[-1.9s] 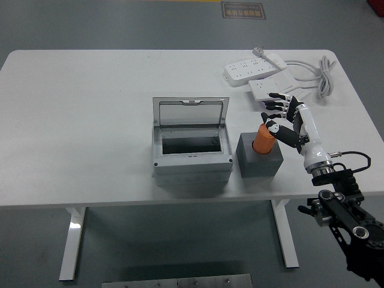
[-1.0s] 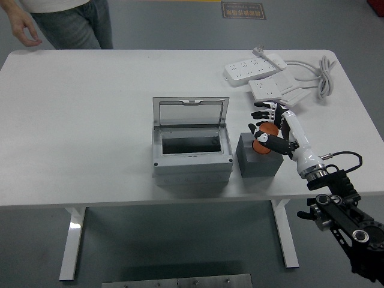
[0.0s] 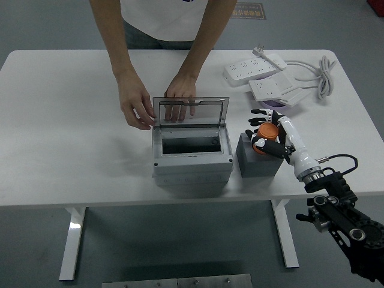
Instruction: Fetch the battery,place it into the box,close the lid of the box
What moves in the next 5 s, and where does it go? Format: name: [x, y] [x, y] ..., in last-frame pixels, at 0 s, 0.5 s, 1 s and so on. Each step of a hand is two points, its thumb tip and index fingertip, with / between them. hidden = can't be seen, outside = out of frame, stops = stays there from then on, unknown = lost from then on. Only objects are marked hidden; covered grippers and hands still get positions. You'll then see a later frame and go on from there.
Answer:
orange cylindrical battery: [265, 138] [265, 139] [266, 139] [266, 140] [267, 141] [266, 141] [268, 130] [270, 115] [258, 115] [239, 126] [219, 132]
white and black robot hand: [247, 131]/[251, 111] [249, 130]/[251, 113] [254, 128]/[251, 117] [255, 128]/[251, 122] [256, 128]/[251, 124] [254, 127]/[251, 122] [256, 116]/[252, 110] [254, 103]/[250, 97] [238, 111]/[233, 103] [219, 124]/[212, 117] [197, 130]/[191, 125]
human hand on the left: [154, 116]/[154, 124] [153, 115]/[158, 125] [153, 115]/[158, 126] [158, 114]/[154, 124] [162, 117]/[153, 125] [163, 121]/[152, 121] [163, 121]/[153, 117] [163, 122]/[153, 116] [163, 122]/[153, 115] stops
human hand on the right: [166, 105]/[167, 120] [165, 105]/[166, 121] [170, 105]/[174, 120] [199, 105]/[212, 113] [213, 112]/[227, 117] [211, 115]/[227, 117] [211, 118]/[227, 120] stops

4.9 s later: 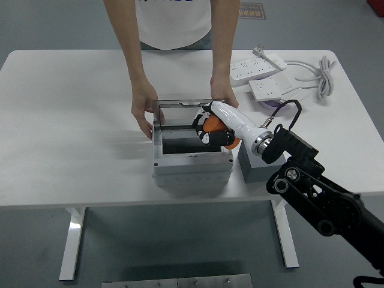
orange cylindrical battery: [221, 132] [209, 131] [204, 129] [205, 132] [205, 134] [204, 136] [205, 137] [207, 138] [208, 146] [207, 154] [203, 161]
white and black robot hand: [199, 130]/[193, 125] [186, 130]/[180, 125] [182, 133]/[176, 123] [184, 136]/[179, 127] [183, 137]/[179, 130] [181, 138]/[177, 131] [182, 143]/[178, 131] [181, 146]/[177, 130] [180, 147]/[174, 129] stops

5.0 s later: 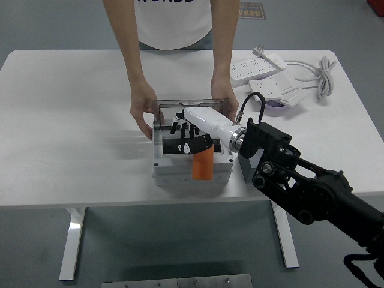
white and black robot hand: [178, 146]/[172, 128] [178, 145]/[172, 128] [177, 145]/[173, 128] [178, 144]/[175, 128] [189, 141]/[188, 126] [212, 141]/[212, 126] [238, 126]/[241, 112] [242, 100]/[246, 87] [242, 77]/[248, 68] [265, 83]/[265, 71] [287, 85]/[286, 67]
human hand on the left: [163, 122]/[153, 113] [163, 121]/[153, 112] [107, 58]/[99, 56] [55, 29]/[47, 31] outside outside outside outside outside outside outside
human hand on the right: [212, 119]/[227, 123] [213, 119]/[228, 122] [208, 98]/[217, 105] outside outside outside outside outside outside outside outside

